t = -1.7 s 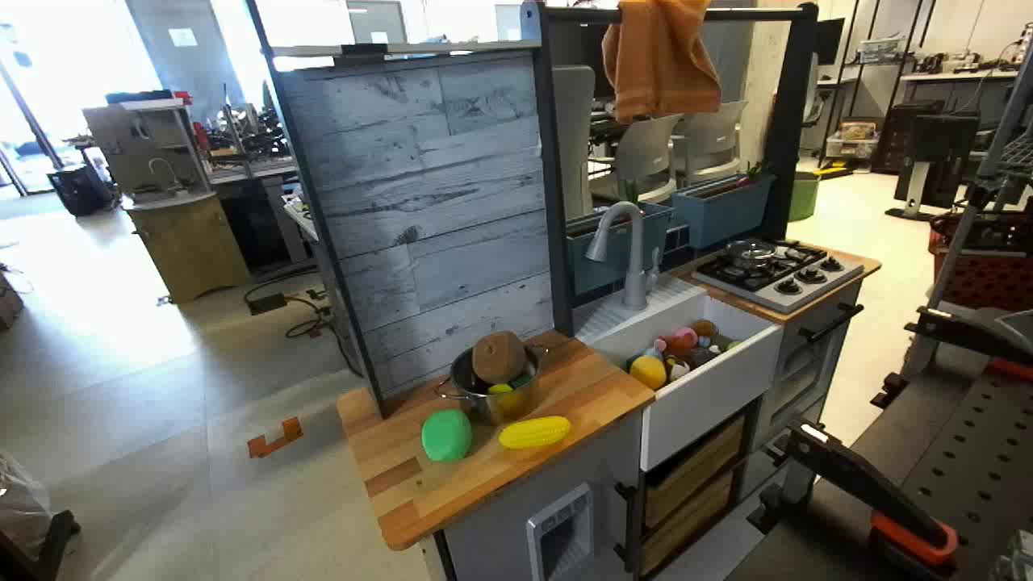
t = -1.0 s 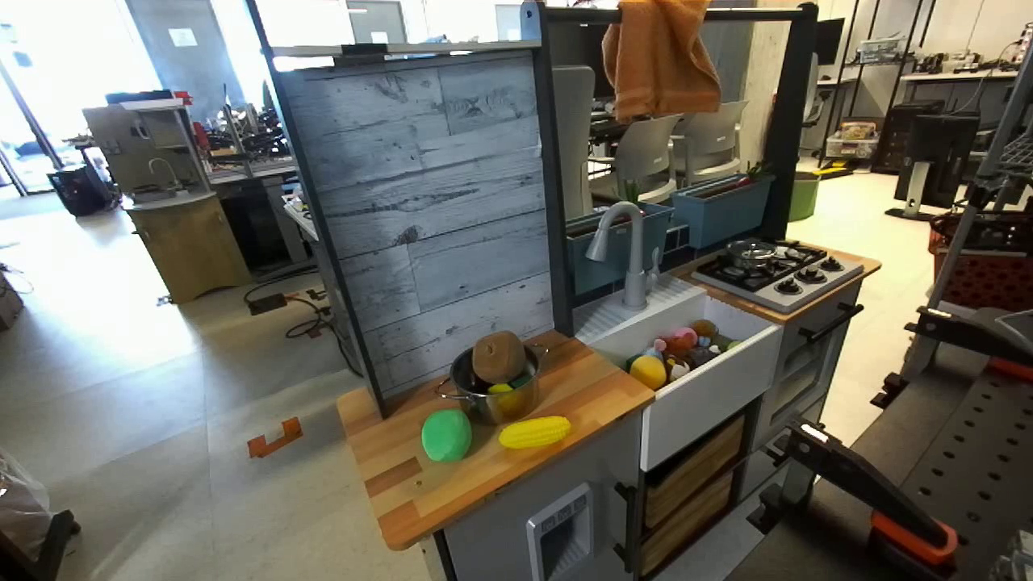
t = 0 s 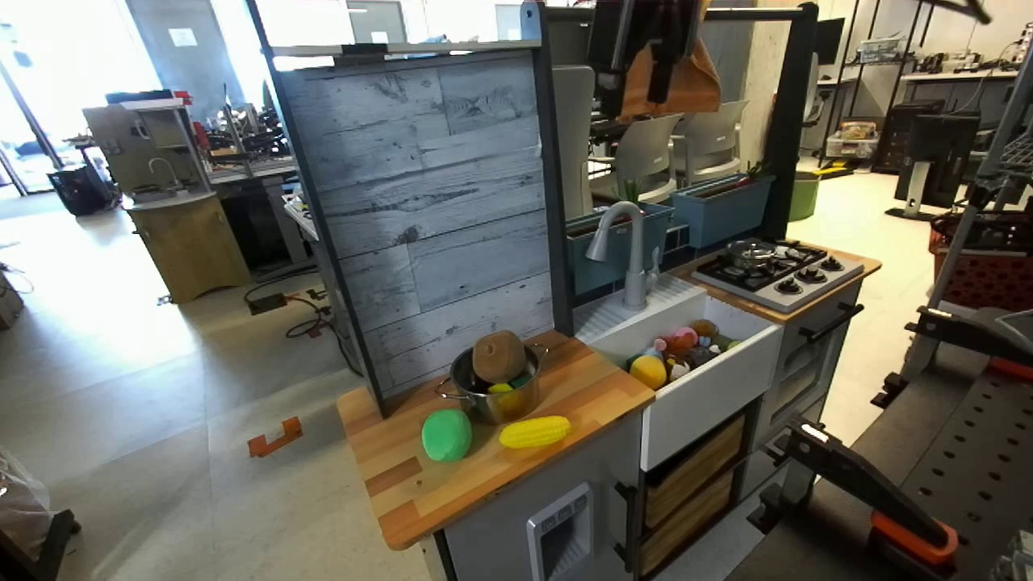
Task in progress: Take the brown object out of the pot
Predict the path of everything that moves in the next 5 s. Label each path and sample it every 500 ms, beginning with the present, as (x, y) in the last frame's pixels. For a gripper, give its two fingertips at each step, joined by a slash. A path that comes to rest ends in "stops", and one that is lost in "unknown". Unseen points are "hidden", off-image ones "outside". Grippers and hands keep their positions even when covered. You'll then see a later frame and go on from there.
gripper: (652, 104)/(610, 117) (582, 155)/(555, 172) (556, 192)/(530, 211) (523, 255)/(490, 281) (531, 296)/(497, 325) (544, 306)/(509, 335) (562, 317)/(524, 349) (545, 333)/(506, 365) (501, 324)/(460, 356) (523, 316)/(484, 346) (527, 322)/(486, 351)

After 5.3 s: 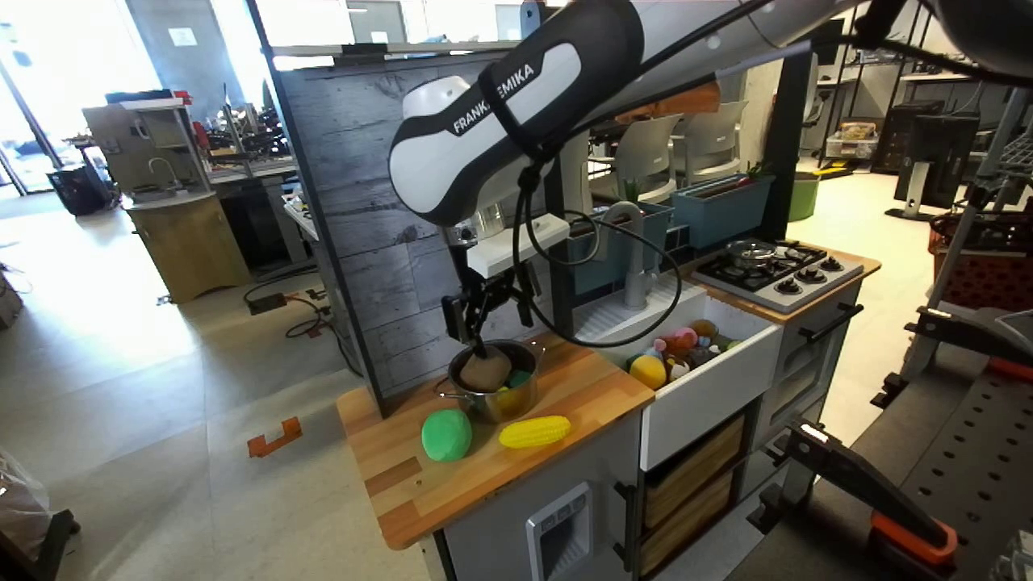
brown plush toy: (486, 371) (490, 371) (503, 368) (508, 365) (504, 357) (499, 347) (500, 343) (537, 336) (590, 322) (622, 319) (627, 326)
steel pot: (492, 382) (495, 382) (509, 377) stops
green and yellow toy food: (508, 389) (513, 387) (526, 382) stops
gripper: (528, 324)/(485, 353) (537, 331)/(496, 360) (533, 346)/(515, 359) (524, 352)/(524, 353) (514, 339)/(514, 339) (507, 324)/(507, 324) (508, 320)/(507, 320) (548, 314)/(547, 315) (615, 292)/(615, 292) (631, 293)/(631, 293) (637, 301)/(637, 301)

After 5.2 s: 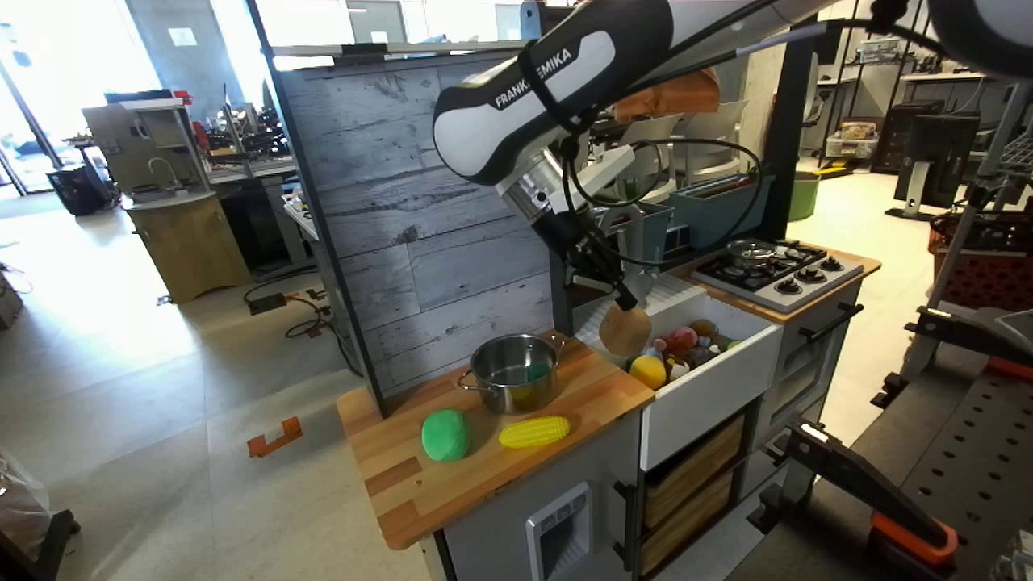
brown plush toy: (625, 329) (614, 335) (619, 340) (626, 346) (636, 350) (647, 353) (647, 353) hidden hidden hidden hidden
gripper: (632, 304)/(632, 304) (622, 310)/(621, 310) (626, 315)/(626, 316) (633, 322)/(633, 322) (640, 326)/(640, 327) (651, 327)/(651, 328) (651, 327)/(651, 328) (652, 326)/(650, 328) (643, 290)/(620, 313) stops

